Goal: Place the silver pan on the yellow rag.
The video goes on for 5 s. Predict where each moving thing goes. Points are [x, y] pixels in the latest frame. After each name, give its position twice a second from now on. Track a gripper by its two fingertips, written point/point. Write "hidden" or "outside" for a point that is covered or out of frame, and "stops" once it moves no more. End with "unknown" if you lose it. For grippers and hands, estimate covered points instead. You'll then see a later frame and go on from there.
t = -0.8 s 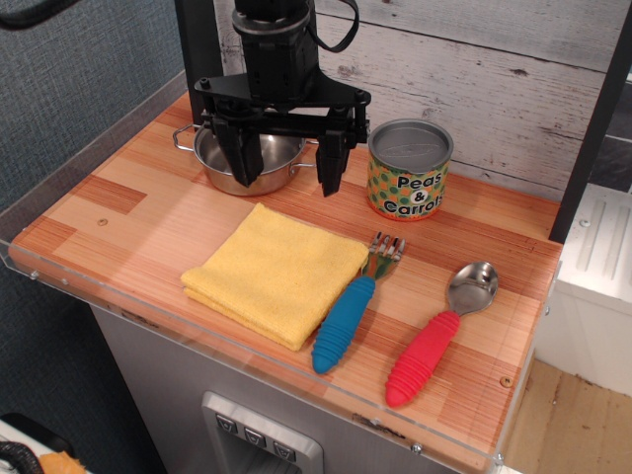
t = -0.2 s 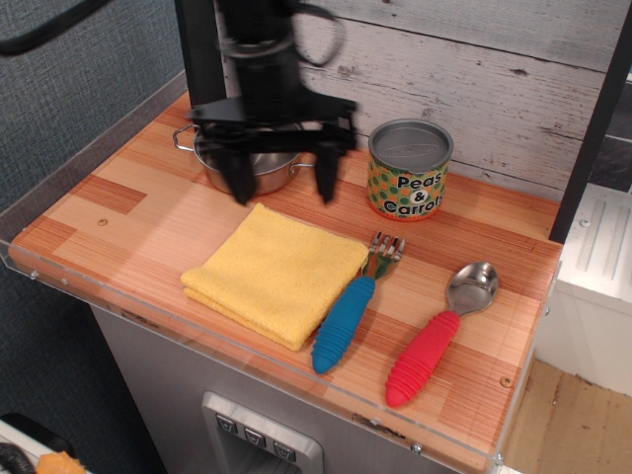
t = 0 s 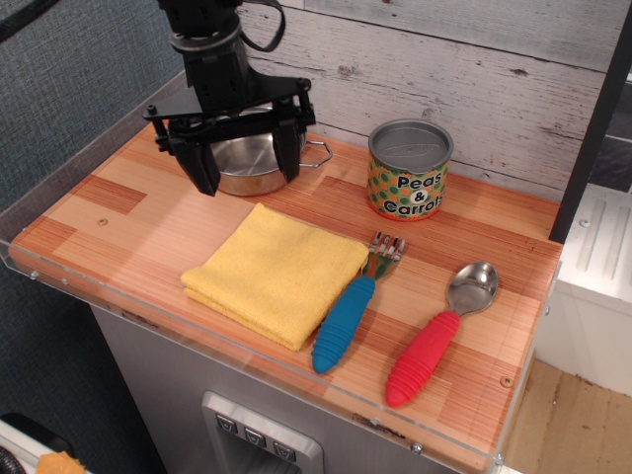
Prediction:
silver pan: [251, 151] [251, 151] [251, 151] [251, 151] [256, 152] [255, 157] [244, 155] [238, 159] [254, 197] [274, 221] [285, 240]
black robot gripper: [210, 194]/[291, 180] [181, 177]/[251, 149] [180, 186]/[245, 160] [179, 195]/[238, 172] [195, 191]/[228, 173] [199, 187]/[216, 173] [186, 183]/[202, 171] [176, 189]/[194, 178] [188, 229]/[205, 220] [206, 250]/[223, 243] [218, 266]/[236, 260]

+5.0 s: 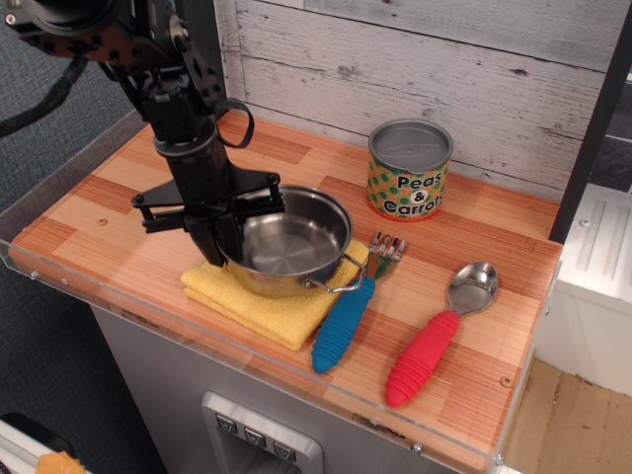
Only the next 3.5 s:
black robot gripper: [218, 266]/[236, 260] [217, 271]/[235, 264] [195, 264]/[249, 253] [181, 229]/[260, 218] [173, 178]/[253, 174] [163, 127]/[242, 131] [143, 94]/[221, 100] [116, 89]/[193, 90]

